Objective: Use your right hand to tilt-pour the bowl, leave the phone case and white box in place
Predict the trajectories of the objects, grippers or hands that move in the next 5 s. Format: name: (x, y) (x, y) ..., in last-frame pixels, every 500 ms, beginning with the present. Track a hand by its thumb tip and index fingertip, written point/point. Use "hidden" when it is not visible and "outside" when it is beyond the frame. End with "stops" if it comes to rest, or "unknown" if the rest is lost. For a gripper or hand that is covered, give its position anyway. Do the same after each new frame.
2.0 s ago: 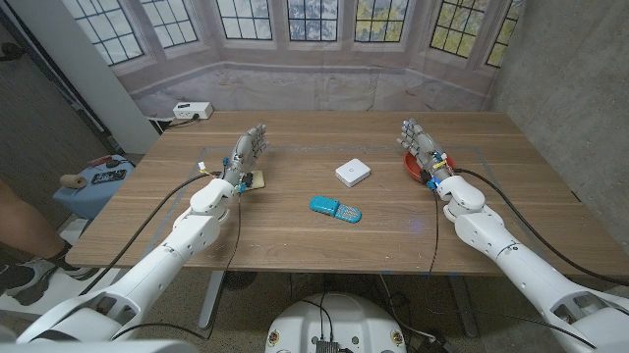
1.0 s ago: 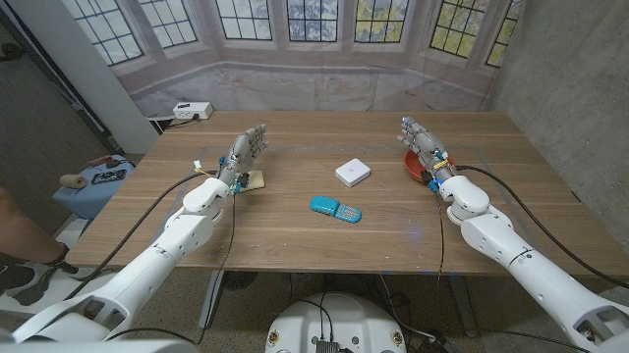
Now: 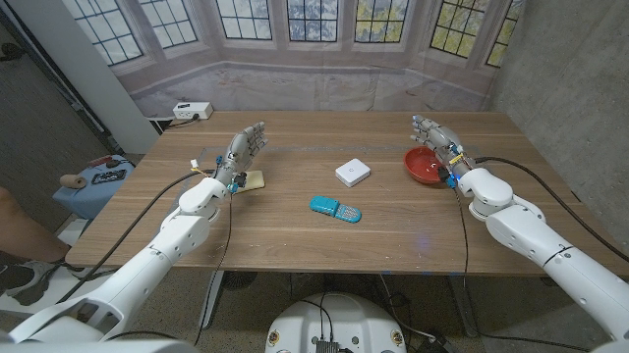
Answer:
right robot hand: (422, 124)/(414, 118) (432, 124)/(422, 118) (441, 125)/(430, 120) (449, 126)/(437, 121) (455, 126)/(442, 124) (459, 128)/(447, 128) (465, 133)/(454, 134) (468, 136)/(458, 139) (468, 138)/(461, 142) (467, 140)/(461, 145) (464, 143)/(458, 149)

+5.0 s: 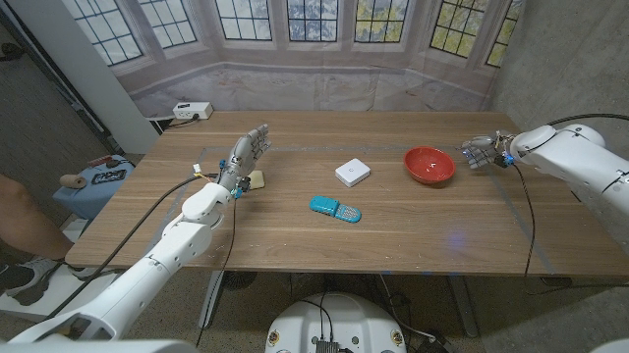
right robot hand: (465, 143)/(458, 149) (456, 145)/(452, 151) (451, 148)/(450, 156) (447, 151)/(450, 159) (443, 154)/(449, 162) (439, 156)/(449, 165) (438, 159)/(448, 167) (440, 162)/(448, 168) stops

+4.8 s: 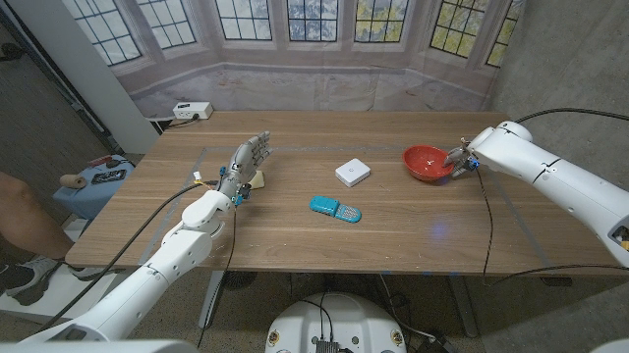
red bowl: (428, 163) (428, 162) (429, 160) (429, 157) (429, 154) (430, 151) (432, 149) (434, 148) stops
right robot hand: (443, 164)/(449, 168) (443, 163)/(449, 167) (446, 161)/(452, 164) (445, 158)/(451, 161) (447, 154)/(452, 157) (449, 148)/(454, 152) (452, 144)/(457, 148) (454, 141)/(460, 145) (456, 140)/(462, 143) (455, 137)/(462, 139) (453, 135)/(461, 135)

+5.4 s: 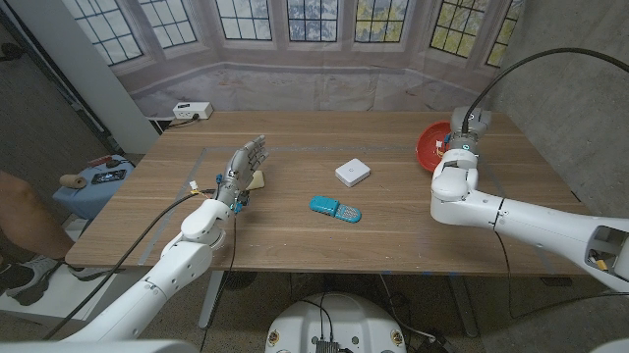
left robot hand: (252, 144)/(263, 136) (252, 145)/(263, 136) (253, 146)/(265, 137) (255, 147)/(268, 138) (257, 148)/(270, 139) (259, 148)/(271, 139) stops

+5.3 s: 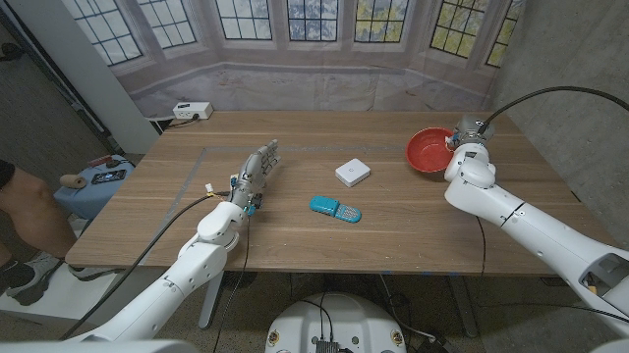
red bowl: (432, 150) (431, 152) (430, 153) (429, 155) (428, 156) (426, 159) stops
right robot hand: (450, 143)/(457, 145) (449, 146)/(456, 149) (447, 149)/(454, 152) (445, 153)/(452, 155) (442, 157)/(450, 159) (440, 160)/(448, 162) (439, 161)/(447, 164) stops

